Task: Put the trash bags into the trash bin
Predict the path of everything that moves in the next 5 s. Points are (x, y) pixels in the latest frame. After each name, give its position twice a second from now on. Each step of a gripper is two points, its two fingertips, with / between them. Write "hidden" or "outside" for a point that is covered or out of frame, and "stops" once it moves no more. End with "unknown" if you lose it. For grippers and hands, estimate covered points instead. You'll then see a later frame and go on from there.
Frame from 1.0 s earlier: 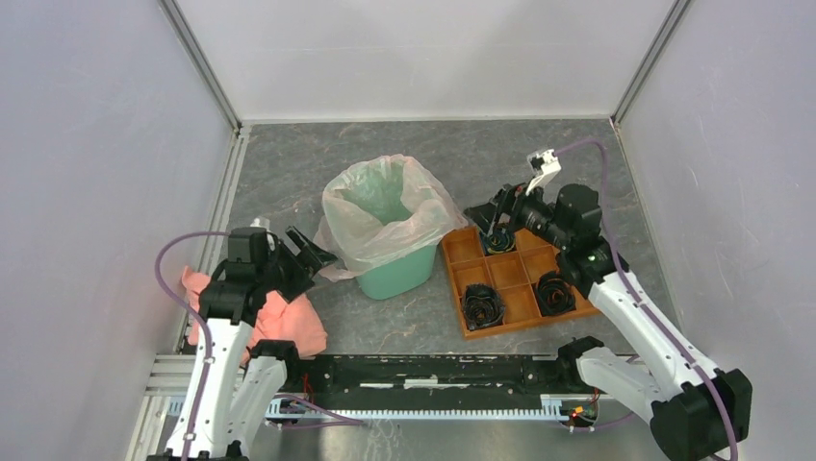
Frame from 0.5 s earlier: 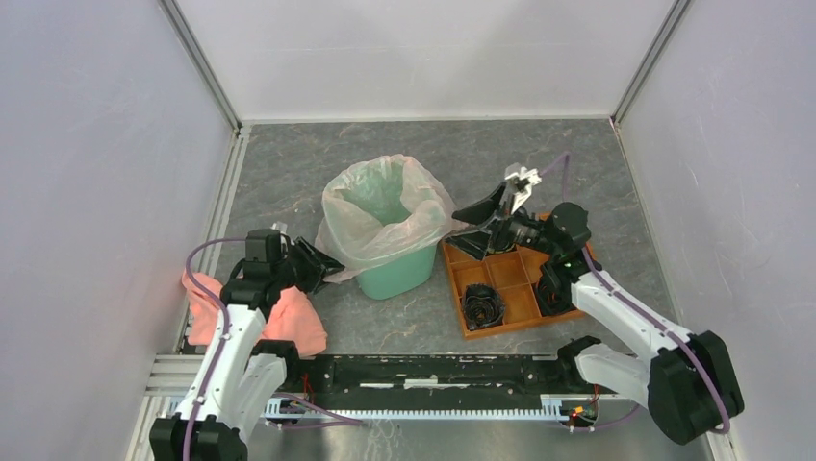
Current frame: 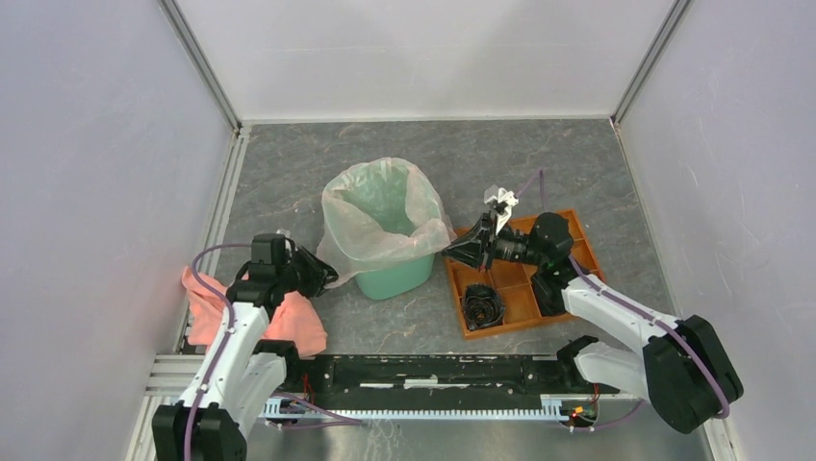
green trash bin: (384, 229) (384, 229) (384, 229) (384, 229) (384, 229) (381, 225) (377, 222) (382, 219) (393, 212) (397, 191) (401, 169)
translucent pink trash bag: (383, 218) (381, 219) (381, 223) (380, 223) (380, 223) (377, 220) (374, 216) (378, 212) (389, 204) (394, 182) (398, 159)
robot's left gripper: (341, 278)/(343, 275) (334, 288)/(339, 282) (311, 281)/(329, 257) (314, 281)/(329, 260) (315, 282)/(329, 261) (318, 285)/(331, 267) (318, 283)/(332, 264) (329, 274)/(344, 254) (340, 261)/(354, 241) (336, 245)/(353, 222) (289, 249)/(317, 229)
robot's right gripper: (439, 251)/(439, 251) (433, 260)/(437, 253) (440, 190)/(462, 169) (380, 236)/(381, 234) (370, 213)/(380, 201) (344, 198)/(354, 189) (364, 213)/(381, 193) (346, 220)/(367, 193) (372, 180)/(402, 145) (385, 283)/(403, 248) (348, 274)/(372, 248)

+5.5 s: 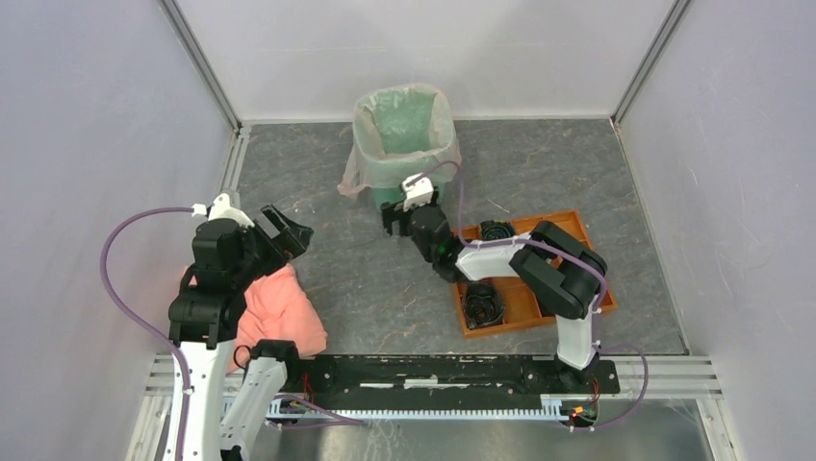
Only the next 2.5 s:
green trash bin: (404, 148) (408, 140) (409, 137) (422, 129) (431, 122) (431, 122)
translucent pink trash bag: (402, 138) (405, 129) (407, 125) (419, 116) (428, 110) (428, 110)
robot's left gripper: (280, 249)/(310, 230) (282, 249)/(312, 231) (282, 248)/(312, 230) (280, 250)/(311, 232) (272, 217)/(303, 199) (220, 165)/(258, 151)
robot's right gripper: (384, 209)/(415, 198) (421, 189)/(454, 182) (336, 222)/(363, 206) (414, 194)/(445, 189) (472, 180)/(513, 168) (555, 158)/(608, 145)

